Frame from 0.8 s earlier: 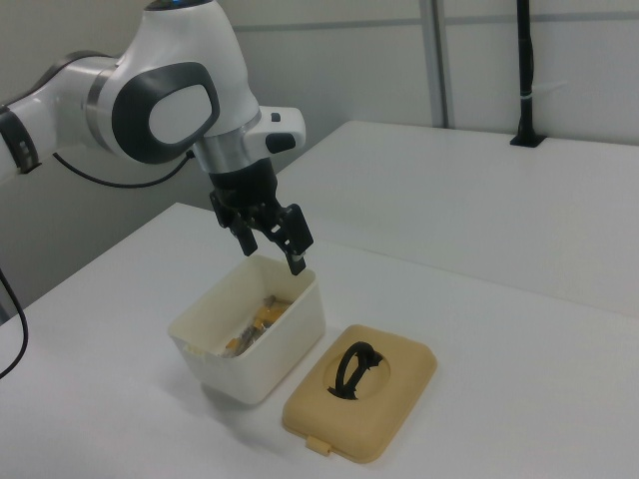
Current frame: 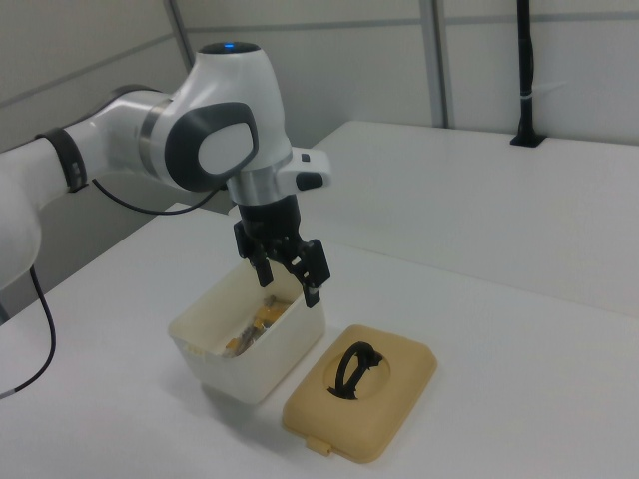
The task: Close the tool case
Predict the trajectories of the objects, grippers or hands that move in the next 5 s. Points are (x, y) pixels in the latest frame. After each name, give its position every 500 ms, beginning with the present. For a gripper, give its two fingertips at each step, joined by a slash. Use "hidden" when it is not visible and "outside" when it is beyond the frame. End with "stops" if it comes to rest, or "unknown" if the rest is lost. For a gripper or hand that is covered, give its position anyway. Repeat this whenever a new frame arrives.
tan lid with black handle: (359, 391) (359, 391) (359, 391) (363, 381) (370, 363) (377, 346) (353, 329) (307, 314) (261, 298) (241, 295) (239, 302)
gripper: (313, 303)/(270, 285) (341, 326)/(297, 310) (364, 356)/(322, 339) (358, 362)/(337, 354) (354, 359)/(349, 358) (366, 323)/(361, 321) (350, 293)/(345, 291) (296, 266)/(292, 263) (239, 255)/(235, 253) (232, 264)/(228, 262) (230, 272)/(226, 270)

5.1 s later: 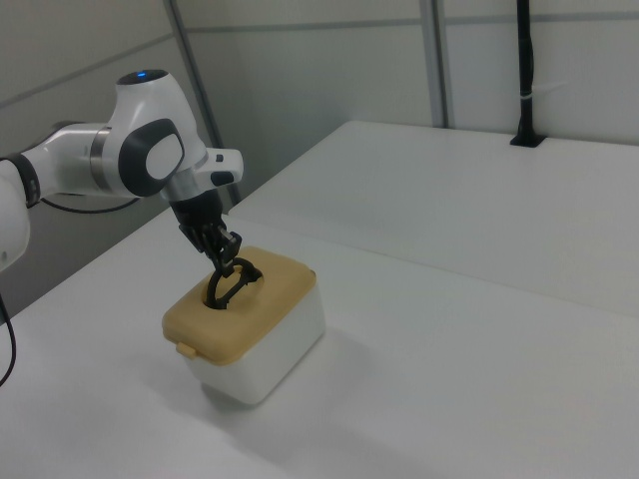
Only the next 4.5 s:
gripper: (229, 274)/(225, 272) (231, 272)/(224, 269) (241, 268)/(224, 261) (253, 259)/(220, 244) (260, 248)/(220, 235) (300, 265)/(257, 248) (314, 280)/(269, 260) (317, 286)/(274, 262) (320, 286)/(276, 262) (328, 294)/(284, 269)

